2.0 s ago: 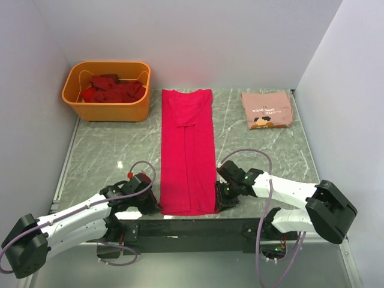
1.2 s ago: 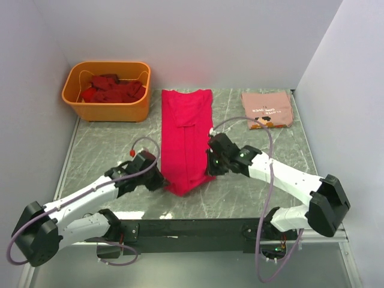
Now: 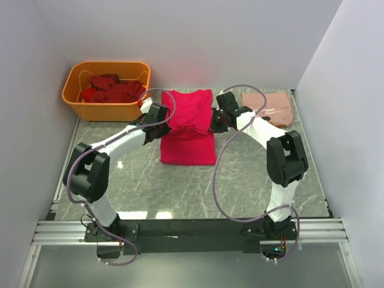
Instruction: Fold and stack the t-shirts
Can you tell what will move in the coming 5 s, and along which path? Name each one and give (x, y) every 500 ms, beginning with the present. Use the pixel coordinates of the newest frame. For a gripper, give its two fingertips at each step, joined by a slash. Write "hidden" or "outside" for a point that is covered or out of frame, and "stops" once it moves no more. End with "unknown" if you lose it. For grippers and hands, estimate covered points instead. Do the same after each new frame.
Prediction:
crimson t-shirt: (188, 128) (188, 127) (188, 127) (188, 127) (188, 127) (190, 135) (191, 171) (191, 165) (190, 153) (189, 149) (188, 147)
robot's left gripper: (166, 130)/(166, 130) (165, 127)/(166, 127) (157, 129)/(173, 121) (154, 155)/(170, 146) (160, 158)/(168, 152) (165, 161)/(165, 161) (166, 204)/(166, 204) (167, 190)/(167, 190) (161, 155)/(161, 155) (158, 133)/(158, 133) (162, 128)/(162, 128)
robot's right gripper: (210, 131)/(210, 131) (208, 126)/(208, 126) (204, 124)/(217, 128) (209, 149)/(221, 153) (209, 153)/(217, 156) (212, 167)/(212, 167) (220, 206)/(220, 206) (222, 185)/(222, 185) (222, 154)/(222, 154) (217, 134)/(217, 134) (213, 132)/(213, 132)

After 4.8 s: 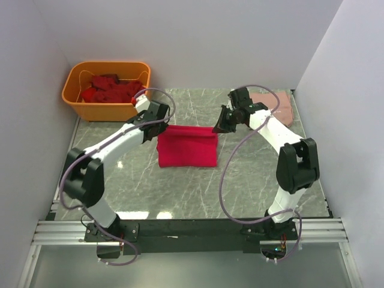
crimson t-shirt: (188, 146) (189, 148) (190, 148) (189, 145) (188, 141) (188, 141) (187, 141) (192, 139) (217, 126) (239, 111) (249, 101)
robot's left gripper: (160, 127)/(160, 127) (164, 127)/(164, 127) (163, 126)/(163, 126) (166, 123)/(166, 123) (154, 118)/(171, 109) (140, 143)/(157, 132) (128, 155)/(142, 141) (121, 159)/(135, 144) (119, 159)/(134, 144) (116, 158)/(129, 144) (116, 159)/(128, 144)
robot's right gripper: (214, 131)/(214, 131) (214, 132)/(214, 132) (218, 133)/(218, 133) (217, 131)/(217, 131) (214, 114)/(225, 118) (210, 136)/(222, 139) (207, 140)/(216, 142) (209, 140)/(209, 140) (235, 117)/(235, 117) (254, 98)/(254, 98) (262, 86)/(262, 86)

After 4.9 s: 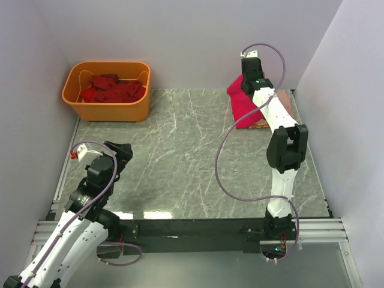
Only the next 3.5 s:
crimson t-shirt: (248, 101) (251, 97) (255, 100) (261, 102) (266, 104) stops
robot's right gripper: (262, 86)/(262, 86) (264, 83)/(264, 83) (275, 82)/(275, 82) (282, 91)/(282, 91) (282, 93)/(295, 95) (275, 98)/(289, 104) (244, 132)/(260, 138) (247, 126)/(263, 133)

